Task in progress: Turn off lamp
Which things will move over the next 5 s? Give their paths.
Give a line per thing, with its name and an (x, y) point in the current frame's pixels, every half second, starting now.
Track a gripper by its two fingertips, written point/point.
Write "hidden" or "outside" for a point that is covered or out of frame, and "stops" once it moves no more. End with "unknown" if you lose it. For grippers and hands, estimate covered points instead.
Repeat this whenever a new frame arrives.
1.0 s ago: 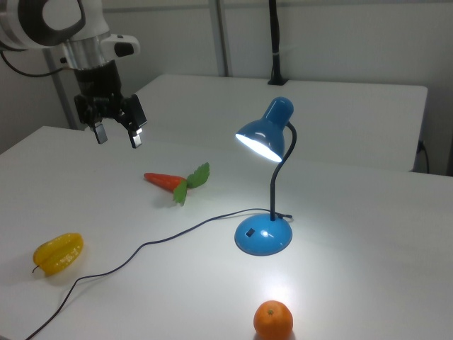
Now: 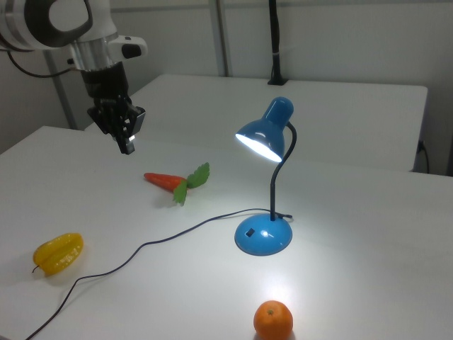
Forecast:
robot gripper: (125, 152)/(130, 152) (136, 171)/(140, 172) (154, 197)/(157, 197) (182, 230)/(185, 231) (214, 236)/(217, 237) (234, 237)/(237, 239) (242, 235)/(244, 236) (247, 234)/(250, 235) (246, 235)/(249, 237) (226, 238)/(229, 239) (182, 208)/(185, 210)

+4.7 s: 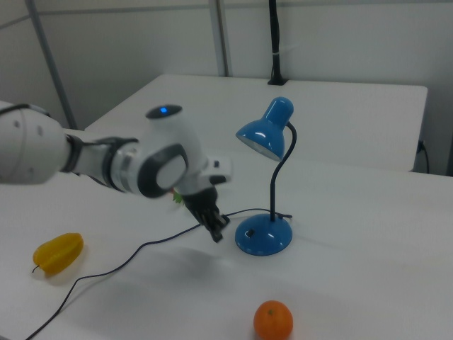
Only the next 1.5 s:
robot gripper: (216, 239)/(219, 240) (162, 191)/(166, 192) (123, 157)/(134, 159) (106, 143)/(133, 147)

